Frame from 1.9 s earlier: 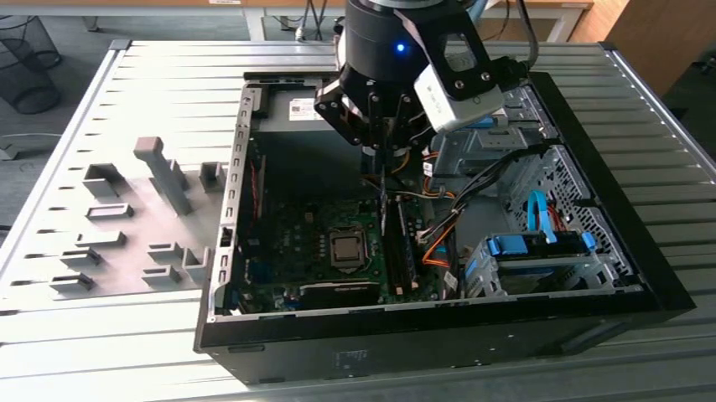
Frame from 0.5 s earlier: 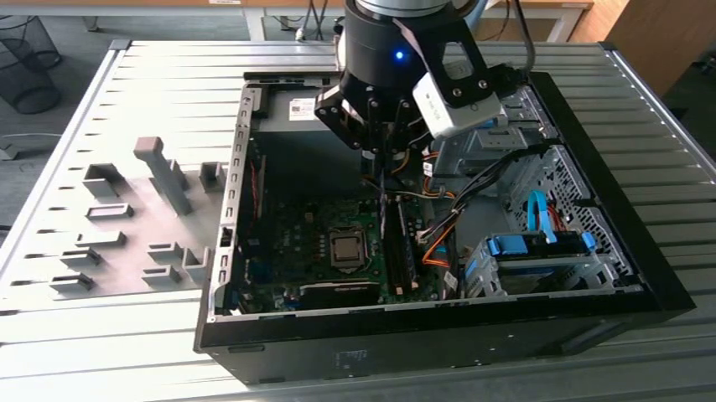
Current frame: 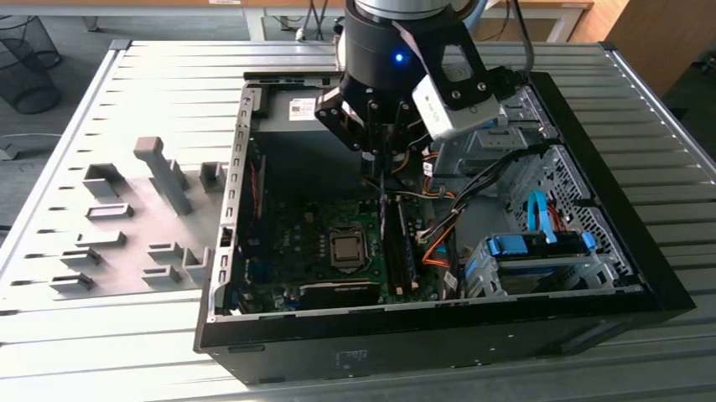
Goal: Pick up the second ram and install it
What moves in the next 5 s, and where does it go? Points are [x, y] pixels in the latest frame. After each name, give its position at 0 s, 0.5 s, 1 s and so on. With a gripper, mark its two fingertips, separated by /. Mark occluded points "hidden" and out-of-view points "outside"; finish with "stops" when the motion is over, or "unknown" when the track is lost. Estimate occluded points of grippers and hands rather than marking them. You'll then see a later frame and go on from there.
gripper: [383, 177]/[379, 177] [383, 178]/[379, 178] [383, 179]/[379, 179] [383, 180]/[379, 180] [382, 182]/[378, 182] [382, 183]/[378, 183] [382, 184]/[378, 184] [382, 185]/[378, 185] [381, 187]/[378, 187] stops

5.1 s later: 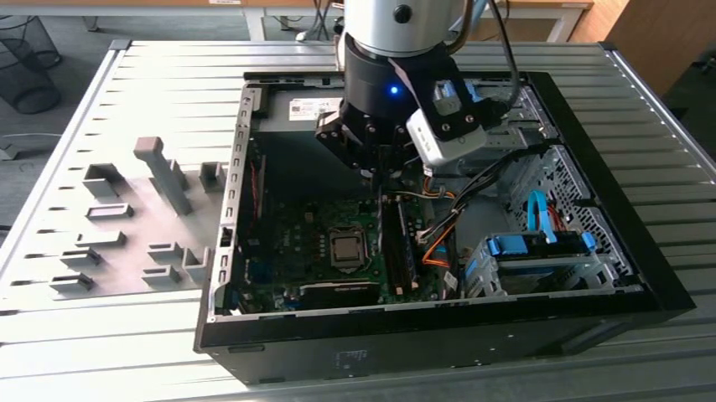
RAM stick: [380, 216] [381, 218] [383, 221] [384, 223] [384, 223] [384, 224] [384, 224] [386, 225] stops
gripper: [381, 191]/[377, 191] [380, 196]/[377, 196] [380, 200]/[377, 200] [381, 204]/[377, 204] [380, 205]/[377, 205] [380, 205]/[377, 205] [380, 205]/[377, 205] [384, 206]/[381, 206] [385, 207]/[381, 207] stops

